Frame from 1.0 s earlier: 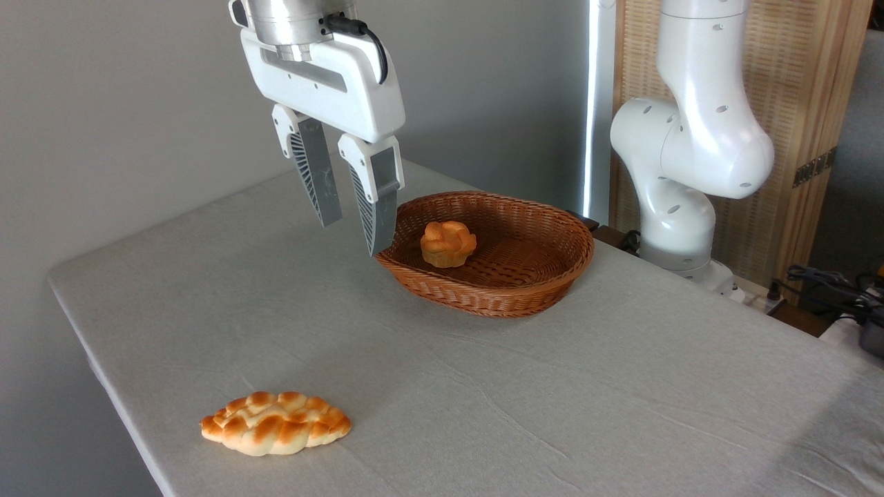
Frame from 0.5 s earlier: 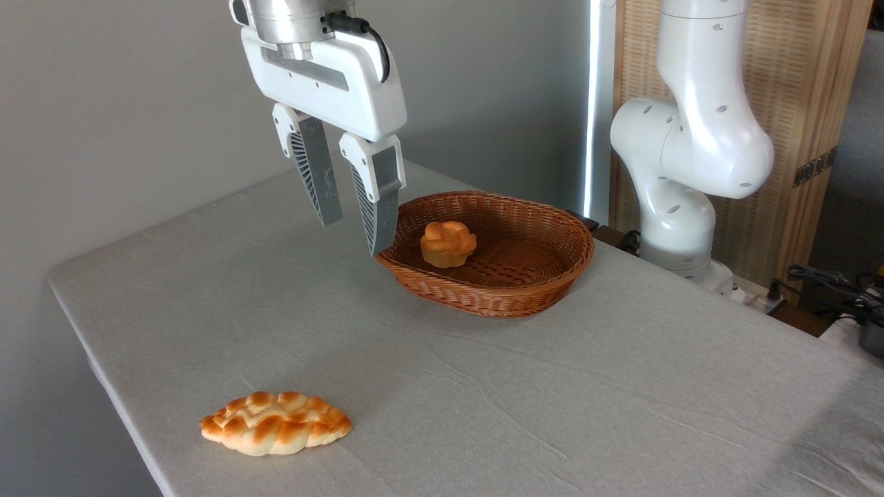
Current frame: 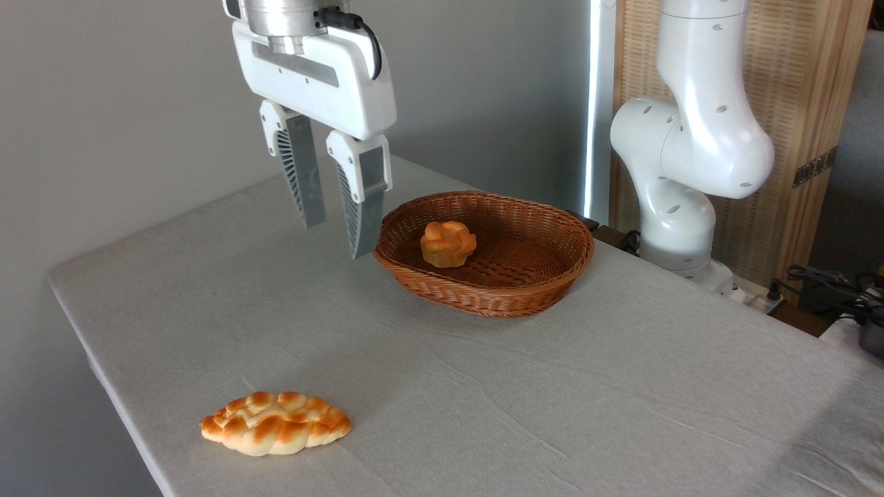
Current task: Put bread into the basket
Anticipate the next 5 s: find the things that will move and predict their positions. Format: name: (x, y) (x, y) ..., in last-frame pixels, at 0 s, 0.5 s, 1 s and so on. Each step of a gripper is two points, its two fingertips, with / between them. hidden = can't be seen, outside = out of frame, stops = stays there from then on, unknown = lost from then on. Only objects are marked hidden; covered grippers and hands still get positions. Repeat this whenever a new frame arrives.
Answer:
braided bread loaf: (276, 422) (276, 422) (276, 422) (276, 422) (276, 422) (276, 422) (268, 412) (300, 372) (403, 307) (507, 242) (508, 258)
robot gripper: (315, 226)/(363, 255) (278, 258)/(314, 294) (289, 314)/(304, 354) (301, 370)/(294, 415) (289, 400)/(271, 446) (280, 409)/(260, 451) (270, 400)/(254, 432) (300, 361)/(292, 384) (399, 299)/(399, 320) (499, 237)/(507, 255) (456, 226)/(477, 250)

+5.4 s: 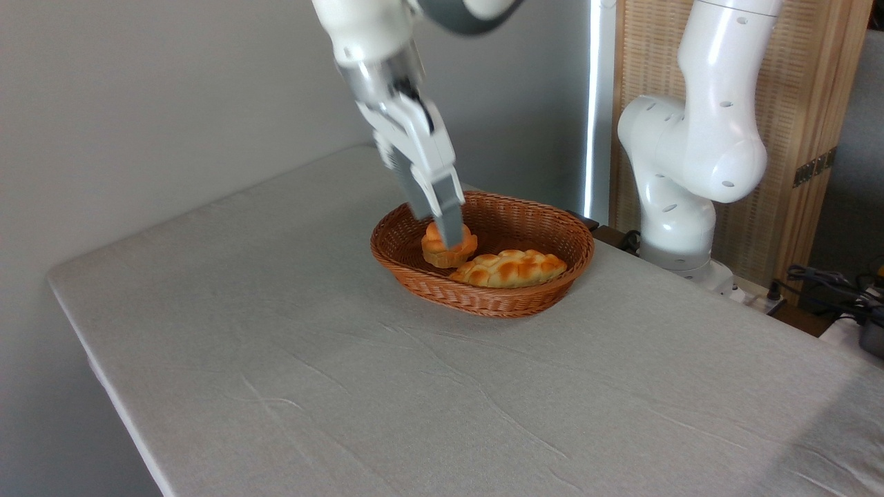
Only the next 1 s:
robot gripper: (423, 217)/(453, 246) (368, 224)/(410, 251) (313, 232)/(366, 257)

